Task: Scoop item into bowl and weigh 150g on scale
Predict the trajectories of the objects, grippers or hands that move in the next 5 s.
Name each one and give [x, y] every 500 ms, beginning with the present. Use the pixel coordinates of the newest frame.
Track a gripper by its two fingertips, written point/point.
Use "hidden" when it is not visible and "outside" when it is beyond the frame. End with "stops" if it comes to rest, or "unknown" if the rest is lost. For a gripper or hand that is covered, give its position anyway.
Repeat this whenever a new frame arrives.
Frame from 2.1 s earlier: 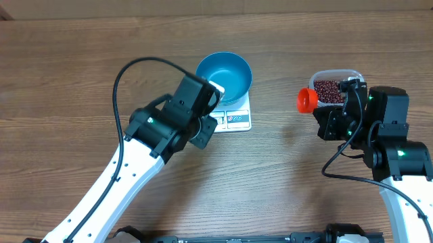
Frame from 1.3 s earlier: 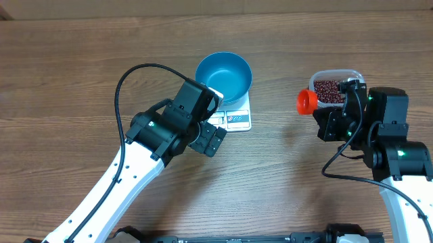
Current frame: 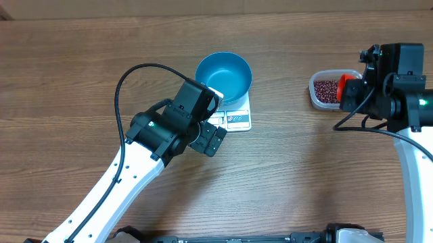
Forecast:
orange measuring scoop: [346, 88] [346, 94] hidden hidden hidden [337, 92] [341, 92] [339, 92] stops
robot's left gripper: [185, 117]/[217, 136] [191, 110]/[221, 129] [180, 105]/[211, 125] stops
robot's right gripper: [349, 95]/[349, 95] [348, 99]/[348, 99] [349, 96]/[349, 96] [346, 88]/[346, 88] [349, 91]/[349, 91] [343, 93]/[343, 93] [342, 94]/[342, 94] [340, 95]/[340, 95] [336, 96]/[336, 96] stops

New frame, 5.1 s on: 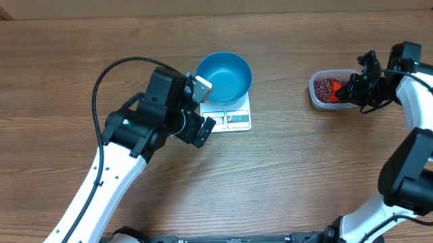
robot's right gripper: [336, 95]/[336, 95] [335, 96]/[335, 96] [338, 97]/[338, 97] [337, 96]/[337, 96] [335, 96]/[335, 96] [334, 96]/[334, 96] [342, 96]/[342, 96] [338, 98]/[338, 98] [345, 98]/[345, 98] [350, 96]/[350, 96] [350, 96]/[350, 96]

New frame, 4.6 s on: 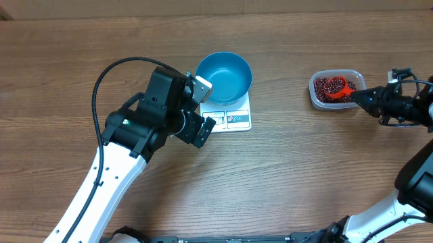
orange measuring scoop: [338, 88] [337, 87] [335, 83] [334, 80] [304, 74] [260, 66] [236, 70] stops
robot's right gripper: [350, 96]/[350, 96] [350, 95]/[350, 95] [349, 93]/[349, 93] [349, 91]/[349, 91] [323, 87]/[323, 87] [278, 73]/[278, 73] [250, 77]/[250, 77] [251, 69]/[251, 69] [251, 71]/[251, 71] [249, 74]/[249, 74] [248, 74]/[248, 74]

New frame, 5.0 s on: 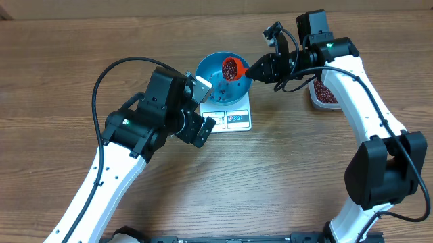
robot's right gripper: [248, 74]/[248, 74] [247, 74]/[247, 74] [244, 74]/[244, 74] [244, 75]/[244, 75] [245, 74]/[245, 74] [245, 74]/[245, 74] [242, 78]/[242, 78] [244, 77]/[244, 77] [239, 80]/[239, 80] [239, 82]/[239, 82] [236, 84]/[236, 84]

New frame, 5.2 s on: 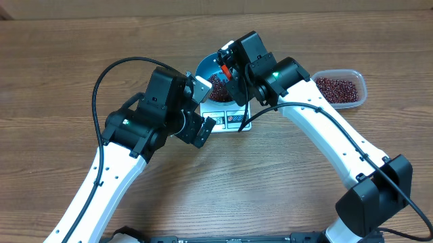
orange measuring scoop: [227, 71] [233, 69] hidden hidden hidden hidden [330, 91] stops
robot's right gripper: [237, 83]/[237, 83] [243, 80]/[243, 80] [319, 67]/[319, 67] [356, 90]/[356, 90] [352, 98]/[352, 98] [327, 101]/[327, 101] [325, 98]/[325, 98] [328, 98]/[328, 98] [329, 97]/[329, 97] stops

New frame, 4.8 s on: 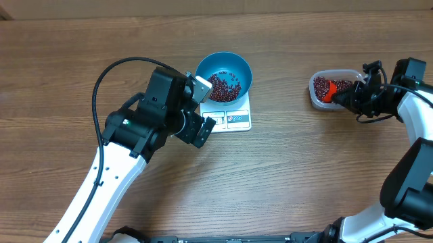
orange measuring scoop: [330, 92] [339, 92] [344, 91] [343, 86] [318, 75] [260, 66] [244, 62] [239, 64] [235, 66] [232, 68] [231, 70]
robot's right gripper: [332, 98]/[332, 98] [343, 98]/[343, 98] [357, 97]/[357, 97] [355, 98]/[355, 98] [333, 87]/[333, 87] [266, 70]/[266, 70] [260, 71]/[260, 71] [250, 74]/[250, 74] [246, 75]/[246, 75] [246, 77]/[246, 77] [241, 80]/[241, 80]

